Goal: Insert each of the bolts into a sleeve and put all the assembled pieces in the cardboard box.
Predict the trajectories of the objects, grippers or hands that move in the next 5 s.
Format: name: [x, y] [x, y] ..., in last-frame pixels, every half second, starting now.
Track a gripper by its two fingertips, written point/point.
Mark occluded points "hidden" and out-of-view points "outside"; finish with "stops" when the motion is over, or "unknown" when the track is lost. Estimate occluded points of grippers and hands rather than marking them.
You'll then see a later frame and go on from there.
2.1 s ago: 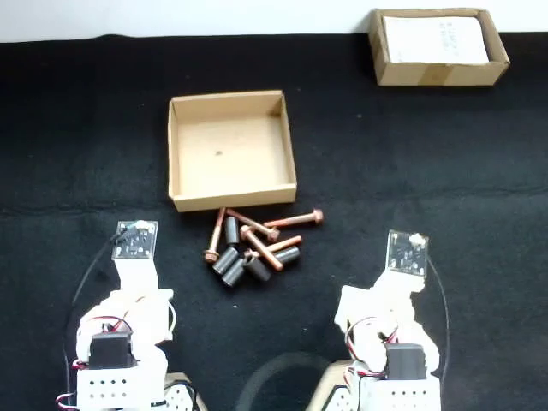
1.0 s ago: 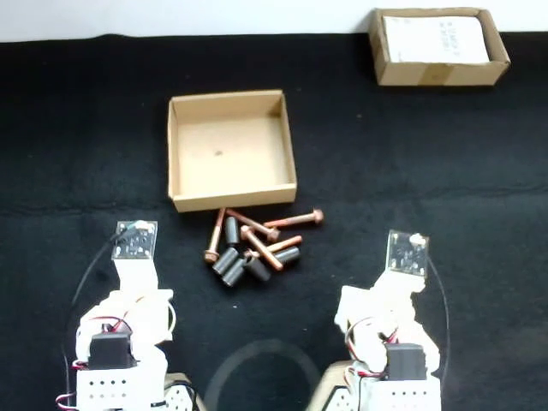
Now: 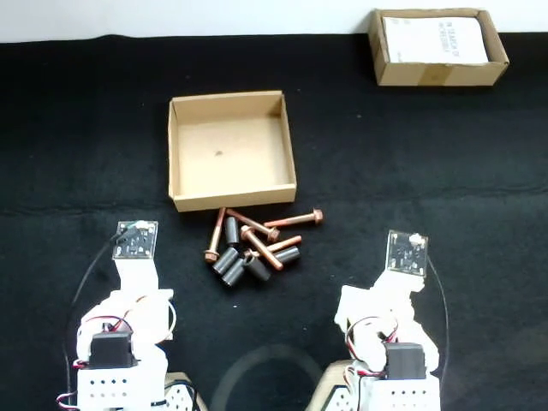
left gripper: [144, 303]/[152, 303] [140, 284]/[150, 284] [96, 168]/[193, 183] [0, 111]/[162, 139] outside outside outside [79, 0]/[205, 15] [78, 76]/[183, 88] [91, 150]/[171, 156] [125, 189]/[184, 191]
right gripper: [370, 296]/[379, 299] [370, 296]/[379, 299] [370, 296]/[379, 299] [370, 296]/[379, 299] [370, 296]/[379, 299] [370, 296]/[379, 299] [370, 296]/[379, 299] [370, 296]/[379, 299] [370, 296]/[379, 299] [370, 296]/[379, 299] [363, 276]/[372, 277]

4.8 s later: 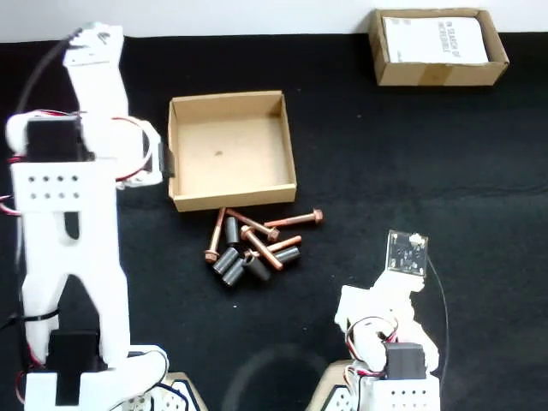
black sleeve: [257, 268] [257, 268] [257, 268] [257, 268] [241, 285] [203, 328] [202, 355] [202, 356] hidden hidden hidden
black sleeve: [286, 256] [286, 256] [286, 256] [286, 256] [276, 264] [252, 283] hidden hidden hidden hidden [252, 283]
left gripper: [111, 176]/[178, 177] [146, 210]/[193, 212] [155, 219]/[200, 221] [165, 228]/[207, 231] [172, 234]/[211, 239] [174, 238]/[211, 244] [171, 238]/[207, 244] [147, 253]/[187, 259] [98, 278]/[129, 276] [49, 304]/[71, 292] [0, 330]/[13, 308]
right gripper: [370, 296]/[379, 299] [354, 245]/[362, 244] [335, 248]/[353, 243] [317, 251]/[344, 242] [293, 260]/[322, 244] [262, 279]/[283, 250] [237, 293]/[257, 261] [231, 330]/[247, 297] [220, 340]/[233, 308] [209, 350]/[219, 319] [198, 360]/[205, 331]

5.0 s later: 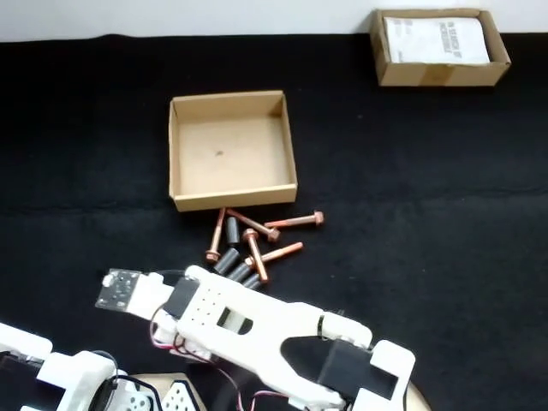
copper bolt: [274, 254] [274, 254] [274, 254] [274, 254] [274, 254] [274, 254] [274, 254] [274, 254] [274, 254] [269, 245] [264, 240]
left gripper: [0, 330]/[13, 308] [0, 330]/[13, 308] [0, 330]/[13, 308] [0, 330]/[13, 308] [17, 301]/[44, 284] [51, 272]/[92, 264] [144, 260]/[184, 271] [210, 253]/[247, 268] [235, 244]/[274, 256] [237, 240]/[271, 249] [238, 238]/[267, 245]
right gripper: [198, 360]/[205, 331] [198, 362]/[205, 337] [198, 364]/[204, 344] [198, 366]/[203, 350] [223, 287]/[232, 273] [257, 215]/[269, 204] [324, 208]/[339, 203] [374, 225]/[388, 223] [376, 230]/[390, 229] stops

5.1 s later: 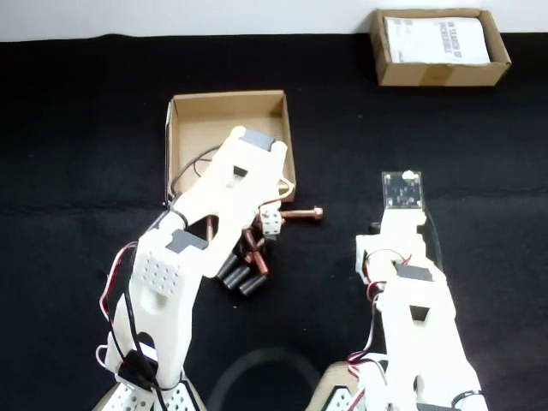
black sleeve: [382, 229] [382, 229] [380, 232] [366, 232] [334, 205] [291, 206] [292, 226] [299, 225] [305, 223] [309, 223] hidden
copper bolt: [254, 248] [252, 236] [252, 237] [243, 219] [253, 172] [218, 193] [257, 111] [278, 134] [299, 157] [314, 174] [318, 178]
left gripper: [238, 237]/[267, 244] [236, 225]/[261, 229] [237, 227]/[258, 229] [234, 204]/[249, 206] [246, 149]/[260, 151] [209, 161]/[225, 164] [243, 88]/[261, 90] [267, 110]/[286, 114] [291, 132]/[310, 139] [309, 147]/[328, 155] [316, 153]/[335, 161]
right gripper: [377, 231]/[390, 230] [377, 232]/[390, 231] [375, 234]/[389, 233] [360, 237]/[374, 233] [326, 215]/[342, 207] [276, 210]/[301, 205] [278, 230]/[302, 223] [285, 230]/[308, 221] [291, 229]/[313, 220] [296, 229]/[317, 219] [297, 229]/[319, 219]

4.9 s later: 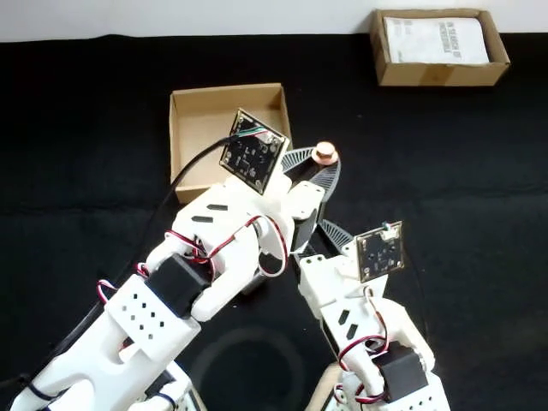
copper bolt: [319, 178] [318, 177] [317, 175] [313, 173] [304, 169] [303, 170] [311, 176] [310, 179] [309, 183] stops
left gripper: [317, 151]/[336, 159] [314, 161]/[332, 167] [312, 170]/[328, 174] [306, 169]/[323, 171] [297, 151]/[315, 153] [296, 143]/[316, 145] [306, 150]/[326, 150] [306, 152]/[325, 152] [304, 156]/[323, 156] stops

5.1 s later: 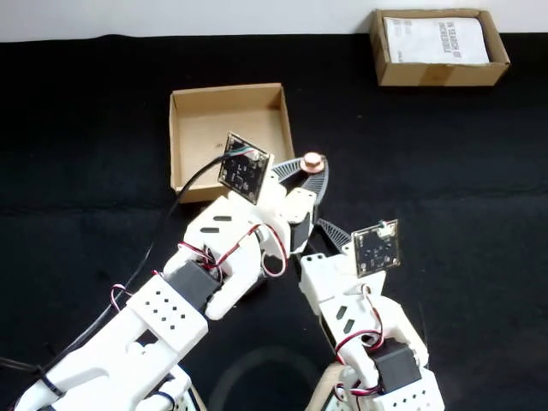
black sleeve: hidden hidden hidden [312, 199] [300, 146] [269, 136] hidden hidden hidden [257, 116] [257, 116]
copper bolt: [310, 188] [311, 201] [312, 213] [312, 204] [300, 152] hidden hidden hidden hidden [262, 120] [262, 121]
left gripper: [305, 162]/[325, 161] [288, 173]/[323, 182] [272, 184]/[321, 203] [236, 191]/[296, 214] [139, 200]/[163, 205] [116, 227]/[126, 228] [108, 237]/[119, 238] [99, 239]/[110, 239] stops
right gripper: [295, 229]/[318, 220] [296, 227]/[320, 218] [298, 224]/[322, 216] [297, 202]/[323, 196] [284, 151]/[310, 146] [261, 143]/[280, 131] [253, 143]/[269, 125] [251, 145]/[268, 121] [248, 179]/[265, 149] [243, 259]/[255, 226] [247, 288]/[256, 260]

